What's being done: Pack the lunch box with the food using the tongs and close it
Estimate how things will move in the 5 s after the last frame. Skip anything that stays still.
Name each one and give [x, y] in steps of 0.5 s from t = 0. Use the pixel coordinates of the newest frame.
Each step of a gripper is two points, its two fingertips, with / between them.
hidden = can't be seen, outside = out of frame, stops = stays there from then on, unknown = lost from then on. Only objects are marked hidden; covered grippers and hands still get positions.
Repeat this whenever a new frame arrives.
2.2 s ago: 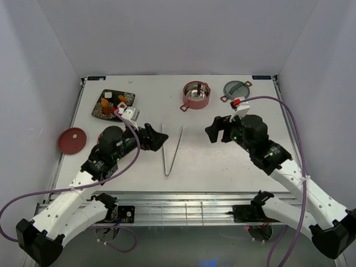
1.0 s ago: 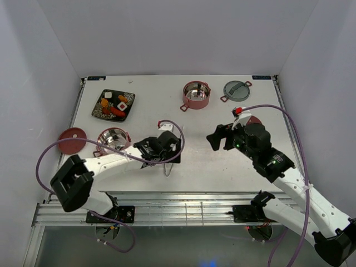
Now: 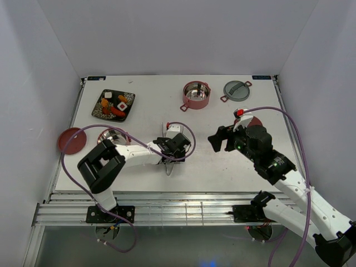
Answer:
metal tongs: [171, 150] [170, 148] [169, 148] [167, 150] [167, 152] [167, 152] [169, 132] [154, 111] [139, 108] [127, 109] [125, 111]
robot's left gripper: [164, 154]/[179, 155] [161, 152]/[176, 152] [162, 151]/[175, 151] [158, 152]/[173, 152] [158, 158]/[173, 158] [159, 158]/[172, 159] [164, 142]/[176, 142] [154, 124]/[166, 124] [123, 112]/[134, 109] [118, 117]/[129, 115] [119, 119]/[128, 117]
robot's right gripper: [209, 137]/[225, 132] [209, 137]/[225, 132] [209, 137]/[225, 132] [209, 137]/[225, 132] [210, 138]/[226, 133] [211, 139]/[227, 134] [213, 140]/[229, 134] [214, 141]/[230, 135] [212, 143]/[228, 137] stops

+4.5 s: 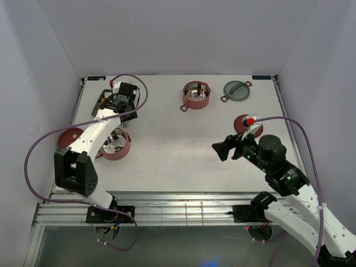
metal tongs: [126, 109] [125, 111] [124, 113] [124, 114] [123, 113] [121, 110] [118, 122] [115, 138] [113, 148] [111, 143] [110, 137]
sushi roll with red centre: hidden hidden hidden hidden hidden [122, 94] hidden hidden hidden hidden [113, 145]
robot's left gripper: [118, 118]/[129, 116] [119, 119]/[128, 117] [119, 120]/[128, 117] [119, 121]/[127, 119] [119, 119]/[126, 118] [116, 117]/[123, 115] [108, 125]/[116, 122] [107, 147]/[115, 143] [109, 157]/[117, 153] [108, 157]/[118, 153] [103, 144]/[114, 138]

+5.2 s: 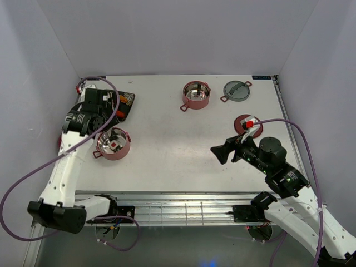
metal tongs: [109, 113] [108, 108] [106, 106] [106, 109] [107, 110] [107, 110] [105, 105] [105, 112] [106, 129] [107, 144] [108, 155]
orange fried food piece: hidden hidden hidden hidden hidden hidden hidden hidden [108, 115] [108, 128] [107, 143]
robot's left gripper: [102, 126]/[113, 121] [101, 115]/[111, 110] [102, 116]/[112, 112] [102, 117]/[110, 113] [104, 117]/[111, 114] [104, 117]/[110, 115] [101, 112]/[107, 110] [99, 113]/[106, 111] [103, 136]/[109, 132] [108, 152]/[114, 148] [106, 163]/[112, 158]

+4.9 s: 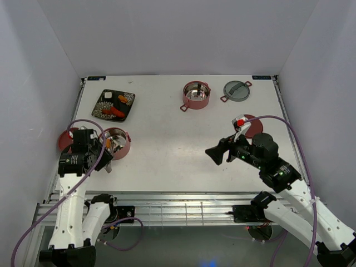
metal tongs: [108, 155] [108, 155] [106, 126] [107, 117] [107, 112] stops
robot's left gripper: [107, 161]/[112, 157] [103, 162]/[112, 154] [100, 136]/[109, 128] [102, 125]/[111, 119] [103, 123]/[112, 116] [104, 124]/[112, 118] [106, 121]/[112, 116] [107, 118]/[112, 115] [107, 121]/[114, 117] [107, 122]/[114, 118] [108, 123]/[113, 120]

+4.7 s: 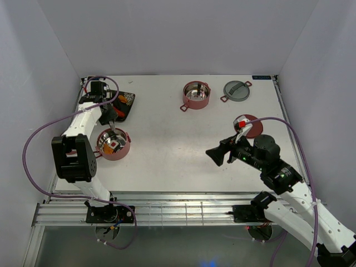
metal tongs: [109, 116] [108, 113] [107, 110] [107, 118] [108, 134] [110, 150] [111, 152] [110, 145] [105, 123] [106, 106] [110, 105]
reddish-brown chicken piece: hidden hidden hidden hidden hidden [110, 137] [112, 141] [120, 145] stops
robot's left gripper: [108, 123]/[113, 119] [108, 122]/[112, 119] [106, 118]/[111, 116] [106, 116]/[110, 114] [107, 142]/[112, 140] [109, 154]/[113, 151] [110, 156]/[115, 153] [109, 156]/[116, 152] [101, 125]/[108, 121] [106, 115]/[112, 111] [110, 112]/[116, 109]

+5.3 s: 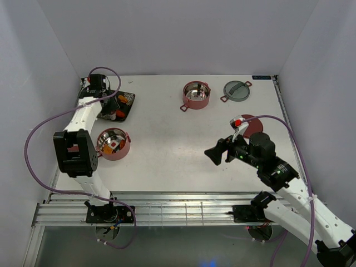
metal tongs: [112, 104] [113, 105] [113, 104] [113, 101] [117, 105] [118, 106] [116, 101] [107, 98] [104, 121] [106, 143] [108, 148]
robot's left gripper: [110, 112]/[116, 109] [110, 112]/[117, 109] [109, 113]/[116, 109] [111, 109]/[118, 106] [116, 114]/[123, 111] [118, 114]/[123, 111] [116, 109]/[121, 107] [111, 107]/[116, 104] [103, 130]/[109, 127] [104, 149]/[110, 146] [105, 153]/[111, 150]

